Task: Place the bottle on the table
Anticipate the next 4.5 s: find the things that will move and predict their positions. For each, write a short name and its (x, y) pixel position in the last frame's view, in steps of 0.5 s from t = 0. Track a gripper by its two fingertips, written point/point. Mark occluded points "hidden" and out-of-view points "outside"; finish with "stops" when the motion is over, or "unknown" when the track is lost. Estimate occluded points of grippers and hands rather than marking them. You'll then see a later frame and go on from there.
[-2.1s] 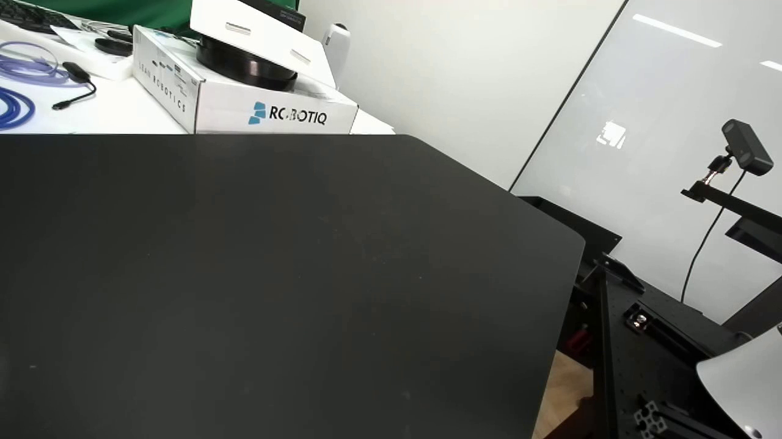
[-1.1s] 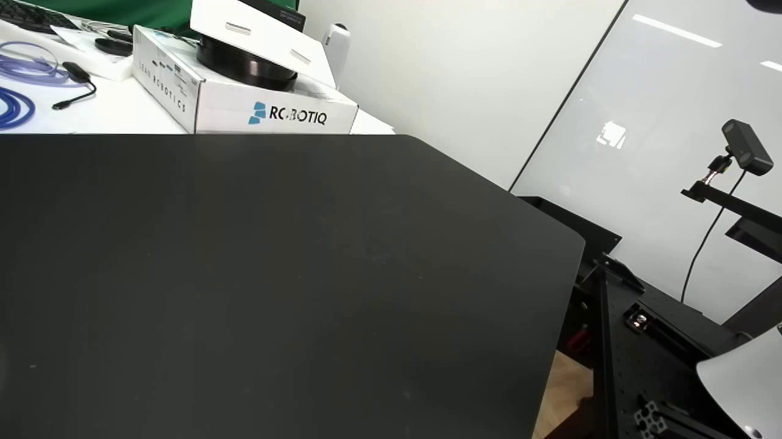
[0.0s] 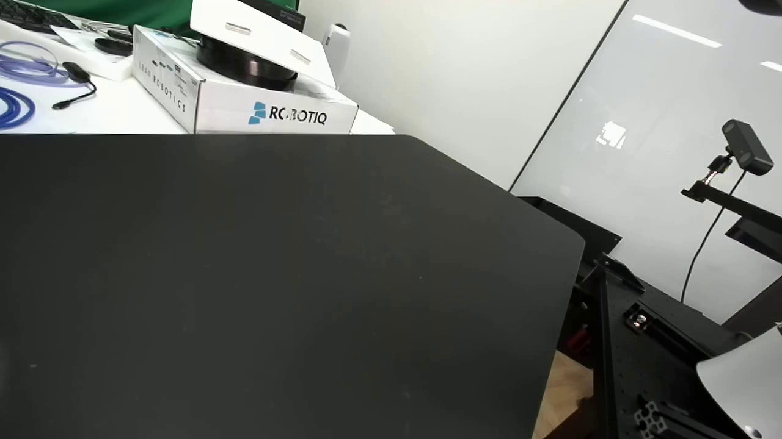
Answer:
dark green bottle with grey cap: hidden hidden hidden (222, 127) (268, 136) (277, 146) (361, 184) (399, 203) (418, 213) (435, 223)
gripper: outside outside (134, 54)/(136, 78) (242, 85)/(246, 105) (273, 92)/(276, 112) (280, 101)/(283, 121) (373, 152)/(378, 170) (433, 184)/(438, 201) (452, 191)/(458, 212) (476, 147)/(485, 173)

